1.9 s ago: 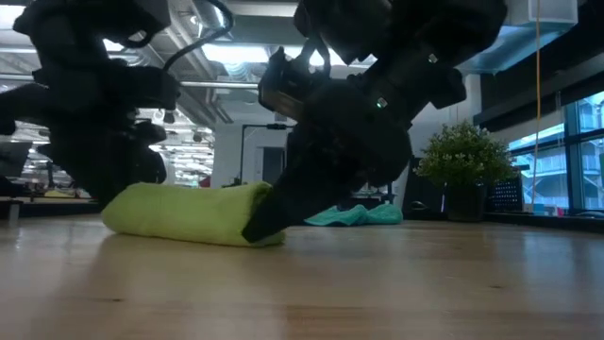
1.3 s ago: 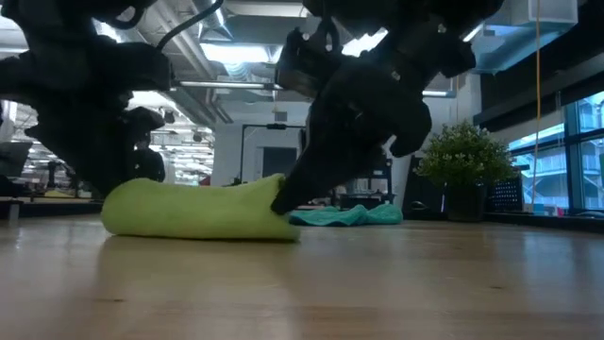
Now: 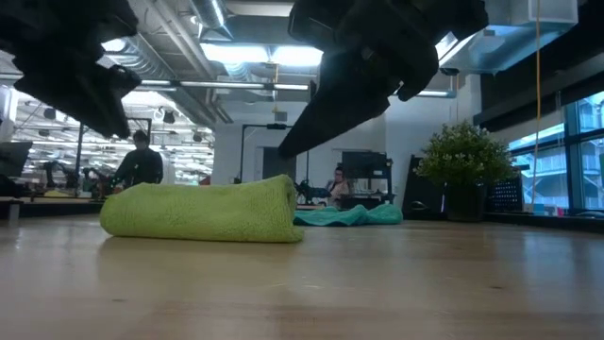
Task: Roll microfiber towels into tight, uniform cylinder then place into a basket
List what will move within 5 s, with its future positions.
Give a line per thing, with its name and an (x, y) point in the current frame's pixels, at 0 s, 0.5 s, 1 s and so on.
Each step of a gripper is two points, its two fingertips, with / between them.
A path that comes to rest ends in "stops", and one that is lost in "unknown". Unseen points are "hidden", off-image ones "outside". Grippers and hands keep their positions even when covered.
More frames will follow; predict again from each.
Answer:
robot's left gripper: (126, 136)/(113, 134) (126, 106)/(112, 101) stops
robot's right gripper: (284, 155)/(283, 156) (275, 145)/(275, 148) (275, 145)/(274, 147) (270, 140)/(270, 143) (197, 34)/(200, 46) (179, 70)/(183, 78) (183, 88)/(202, 100) (184, 132)/(209, 141) (190, 195)/(211, 189) (189, 243)/(209, 232) (188, 245)/(209, 234)

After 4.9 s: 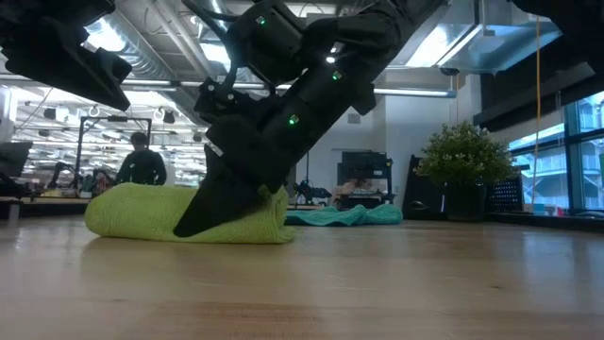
yellow-green microfiber towel: (190, 213) (199, 212) (205, 210) (269, 121) (307, 68) hidden hidden hidden hidden hidden hidden
robot's right gripper: (189, 245)/(209, 233) (196, 246)/(211, 241) (204, 238)/(206, 237) (235, 161)/(235, 161) (370, 68)/(368, 70) outside outside outside outside outside outside

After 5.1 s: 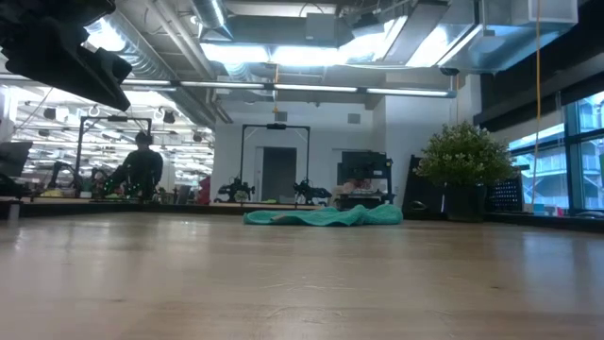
teal microfiber towel: (325, 216) (325, 216) (325, 216) (325, 216) (325, 216) (323, 216) (319, 216) (315, 216) (290, 203) (279, 189) (281, 181)
robot's left gripper: (126, 106)/(112, 101) (126, 106)/(112, 101) (127, 105)/(113, 100) (150, 75)/(138, 68) (207, 144)/(203, 145) (244, 196)/(241, 199) (250, 218)/(247, 222) (237, 226)/(237, 227) (221, 175)/(221, 175) (233, 116)/(233, 116) (245, 96)/(245, 96)
robot's right gripper: outside outside outside (545, 71)/(523, 71) (417, 71)/(416, 73) (407, 66)/(407, 69) (407, 66)/(408, 69) (395, 63)/(398, 68) (326, 119)/(329, 114) (286, 145)/(307, 137) (277, 164)/(302, 150)

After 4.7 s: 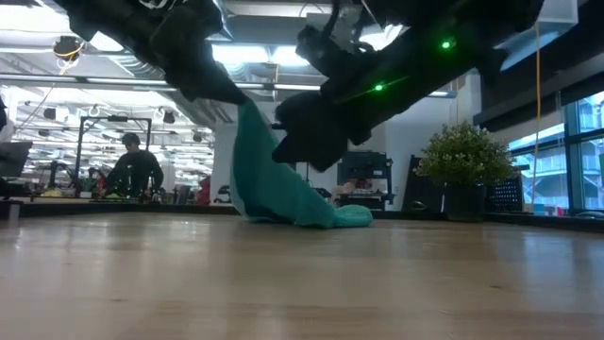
teal microfiber towel: (282, 186) (280, 178) (276, 170) (267, 165) (258, 160) (254, 159) (254, 160) (252, 160) (246, 161) (234, 165) (227, 167)
robot's left gripper: (245, 100)/(245, 100) (247, 89)/(247, 89) (241, 70)/(241, 70) (243, 45)/(243, 45) (243, 34)/(243, 34) (243, 35)/(243, 35) (243, 35)/(243, 35) (240, 39)/(240, 39) (215, 63)/(215, 63) (194, 69)/(194, 69) (193, 64)/(193, 64)
robot's right gripper: (275, 158)/(297, 145) (286, 169)/(312, 154) (307, 143)/(337, 128) (301, 147)/(332, 135) (285, 158)/(317, 153) (242, 206)/(278, 204) (230, 181)/(268, 170) (254, 161)/(292, 152) (261, 144)/(302, 135) (261, 139)/(304, 128) (240, 153)/(284, 145)

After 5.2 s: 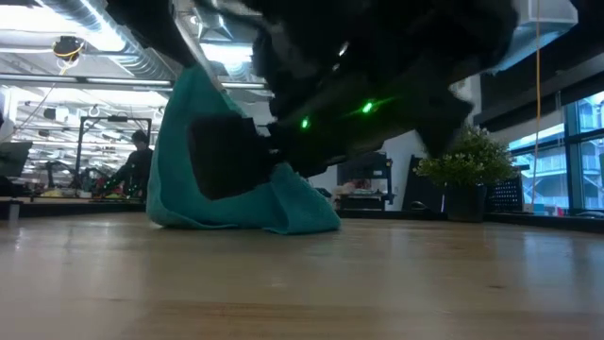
teal microfiber towel: (227, 167) (227, 167) (227, 167) (226, 168) (241, 152) (279, 99) (290, 107) (306, 136) (299, 141) (293, 139) (304, 137)
robot's left gripper: (193, 64)/(193, 64) (193, 64)/(193, 64) (193, 64)/(193, 64) (192, 64)/(192, 64) (196, 48)/(196, 48) (204, 23)/(204, 23) (212, 44)/(212, 44) (203, 86)/(203, 86) (147, 94)/(147, 94) (161, 63)/(161, 63) (212, 53)/(212, 53)
robot's right gripper: (243, 161)/(284, 152) (262, 144)/(303, 132) (262, 152)/(301, 139) (271, 163)/(273, 162) (262, 95)/(263, 95) (299, 15)/(299, 15) (304, 38)/(304, 38) (313, 68)/(313, 68) (306, 77)/(306, 78) (309, 66)/(309, 66) (328, 70)/(328, 70)

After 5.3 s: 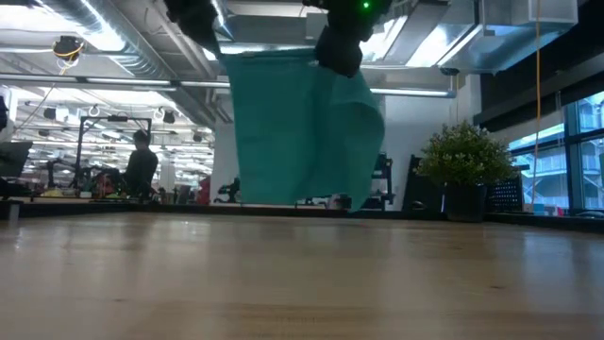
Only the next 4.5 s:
teal microfiber towel: (301, 128) (312, 150) (287, 167) (261, 184) (236, 201) (230, 218) (224, 235) (228, 234) (238, 222) (249, 209)
robot's left gripper: (218, 54)/(218, 54) (187, 97)/(187, 97) (138, 91)/(138, 91) (52, 145)/(52, 145) (25, 176)/(25, 176) (26, 177)/(26, 177) (29, 176)/(29, 176) (29, 176)/(29, 176) (43, 169)/(43, 169) (123, 136)/(123, 136)
robot's right gripper: (322, 63)/(322, 62) (320, 85)/(320, 84) (297, 81)/(297, 81) (268, 148)/(268, 148) (269, 173)/(269, 172) (299, 173)/(287, 168) (358, 301)/(322, 275) (357, 321)/(332, 297) (314, 219)/(314, 218) (344, 147)/(344, 147)

